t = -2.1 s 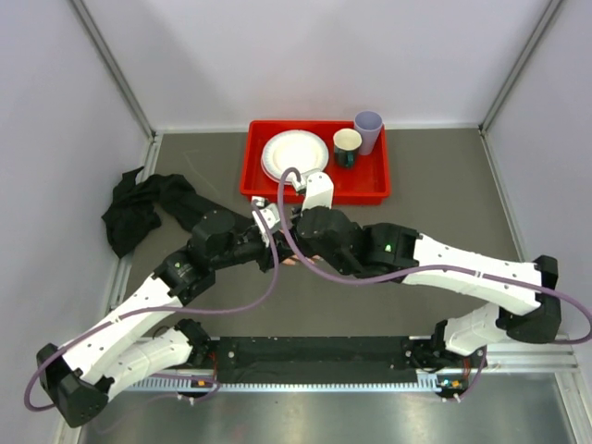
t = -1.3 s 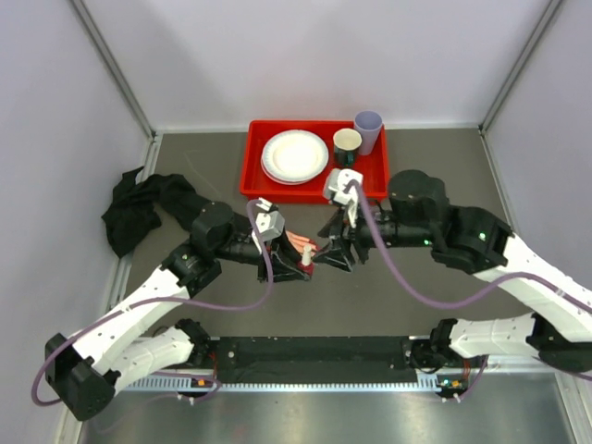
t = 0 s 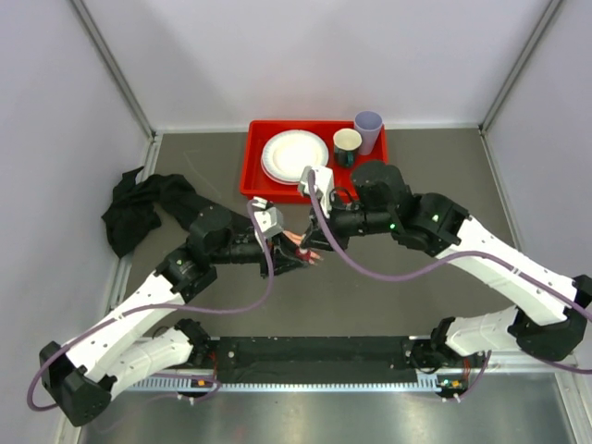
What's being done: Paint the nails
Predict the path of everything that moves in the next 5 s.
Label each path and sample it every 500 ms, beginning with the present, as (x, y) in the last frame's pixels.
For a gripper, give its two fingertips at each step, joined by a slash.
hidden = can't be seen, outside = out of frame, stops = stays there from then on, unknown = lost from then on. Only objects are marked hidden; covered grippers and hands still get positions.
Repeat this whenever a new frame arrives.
red nail polish bottle with white cap: (303, 251) hidden (304, 252) (305, 262) (305, 262) hidden (305, 257) (305, 261) (304, 263) (304, 266) (306, 260)
robot's left gripper: (307, 254)/(308, 261) (291, 233)/(295, 240) (309, 258)/(310, 266) (311, 273)/(310, 280) (309, 261)/(309, 268) (287, 235)/(292, 241) (305, 251)/(307, 259) (311, 271)/(310, 278) (311, 273)/(309, 280) (311, 274)/(309, 282) (311, 265)/(310, 272)
robot's right gripper: (302, 243)/(302, 241) (290, 226)/(299, 222) (312, 242)/(323, 220) (303, 269)/(305, 255) (302, 249)/(303, 248) (288, 228)/(294, 226) (324, 231)/(337, 213) (310, 257)/(313, 245) (305, 266)/(307, 254) (302, 263)/(303, 252) (301, 251)/(302, 249)

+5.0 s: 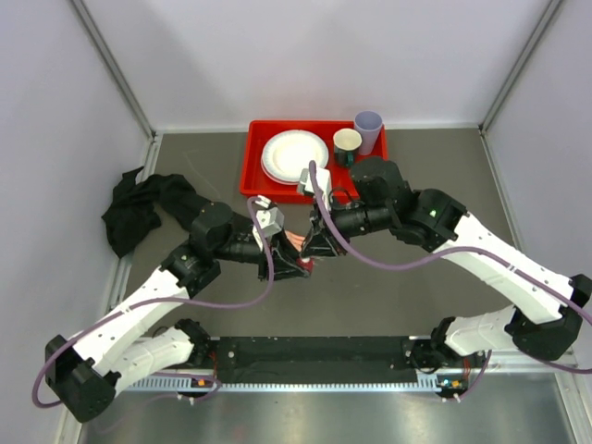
red nail polish bottle with white cap: (306, 261) (290, 235) (299, 241) (303, 261) (304, 261) (297, 239) (295, 238) (304, 249) (307, 246) hidden hidden
robot's left gripper: (311, 265)/(310, 272) (294, 235)/(298, 242) (305, 248)/(306, 256) (311, 270)/(309, 278) (311, 270)/(309, 278) (295, 236)/(299, 243) (299, 241)/(302, 248) (309, 256)/(309, 263) (309, 260)/(309, 267) (283, 215)/(302, 241) (269, 206)/(294, 229)
robot's right gripper: (301, 251)/(302, 248) (293, 224)/(298, 222) (302, 248)/(314, 227) (303, 260)/(305, 246) (300, 255)/(300, 253) (299, 227)/(301, 226) (300, 234)/(321, 218) (303, 250)/(310, 236) (304, 244)/(305, 243) (367, 212)/(369, 211) (428, 201)/(430, 202)

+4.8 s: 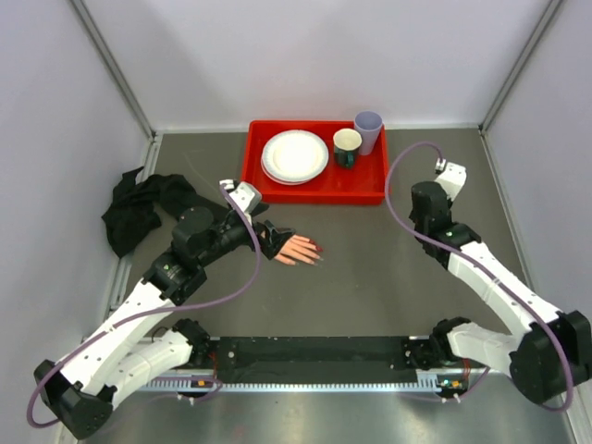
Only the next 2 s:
robot's right gripper: (425, 204)/(427, 205) (423, 204)/(425, 205) (417, 200)/(419, 201) (410, 200)/(423, 205) (408, 176)/(440, 186)

